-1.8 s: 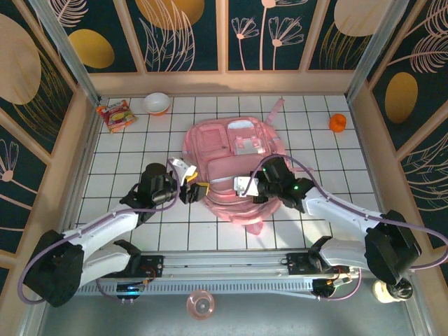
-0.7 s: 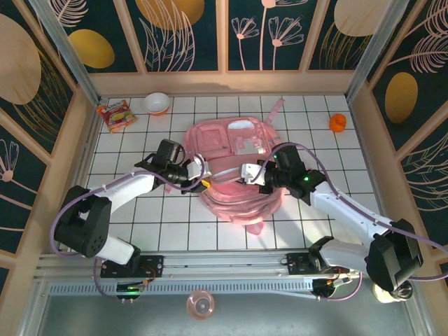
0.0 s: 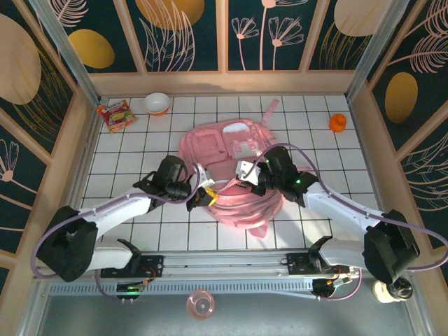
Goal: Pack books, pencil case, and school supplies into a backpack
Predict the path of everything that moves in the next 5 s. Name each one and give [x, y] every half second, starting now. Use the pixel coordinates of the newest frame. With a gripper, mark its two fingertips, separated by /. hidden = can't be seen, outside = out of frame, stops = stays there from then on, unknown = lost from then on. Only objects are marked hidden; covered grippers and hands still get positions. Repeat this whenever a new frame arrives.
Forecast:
pink backpack: [231, 172] [227, 171] [225, 171] [225, 171] [224, 170] [222, 167] [229, 165] [232, 166] stops
robot's left gripper: [217, 197]/[217, 197] [211, 196]/[211, 197] [210, 198]/[210, 198] [210, 198]/[211, 198] [212, 200]/[212, 200] [217, 201]/[221, 204] [218, 177]/[225, 196] [221, 177]/[224, 193] [231, 184]/[231, 184] [234, 187]/[234, 187] [234, 186]/[234, 186]
robot's right gripper: [240, 178]/[240, 178] [235, 186]/[241, 175] [240, 189]/[246, 196] [234, 186]/[237, 194] [229, 187]/[229, 187] [224, 182]/[224, 182] [243, 177]/[243, 177] [245, 178]/[245, 178] [252, 172]/[259, 173] [240, 191]/[251, 191] [243, 191]/[249, 191]

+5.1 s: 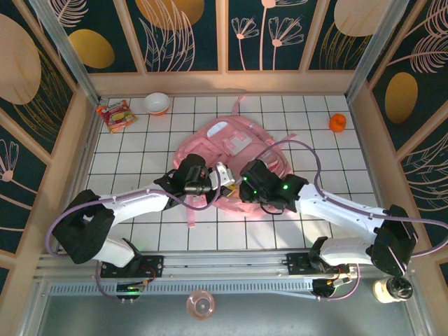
pink backpack: [234, 167] [233, 167] [230, 167] [225, 167] [222, 170] [221, 171] [221, 173] [214, 171] stops
robot's left gripper: [234, 186]/[234, 186] [233, 187]/[234, 187] [224, 182]/[224, 183] [202, 176]/[210, 175] [202, 193]/[209, 185] [202, 198]/[210, 188] [205, 198]/[206, 196] [193, 192]/[193, 192] [201, 202]/[209, 192] [213, 196]/[216, 192] [213, 190]/[213, 190]
robot's right gripper: [244, 191]/[248, 191] [247, 191]/[247, 191] [252, 187]/[252, 187] [231, 196]/[231, 196] [217, 204]/[217, 204] [215, 204]/[215, 204] [213, 204]/[213, 204] [249, 188]/[249, 188] [238, 198]/[238, 198] [235, 198]/[235, 198] [250, 183]/[250, 183]

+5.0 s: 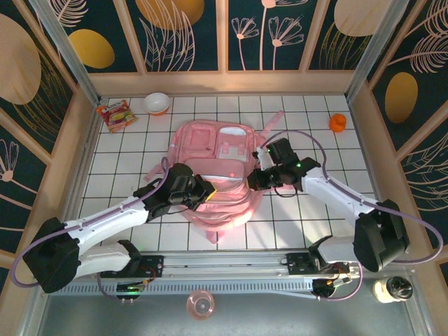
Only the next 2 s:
pink backpack: [216, 174] [215, 167] [214, 161] stops
robot's left gripper: [213, 190]/[213, 190] [202, 190]/[213, 180] [135, 167]/[156, 154] [114, 175]/[139, 165] [110, 156]/[135, 148]
robot's right gripper: [250, 183]/[250, 183] [256, 166]/[267, 166] [296, 157]/[320, 159] [295, 161]/[319, 160] [299, 152]/[323, 152]

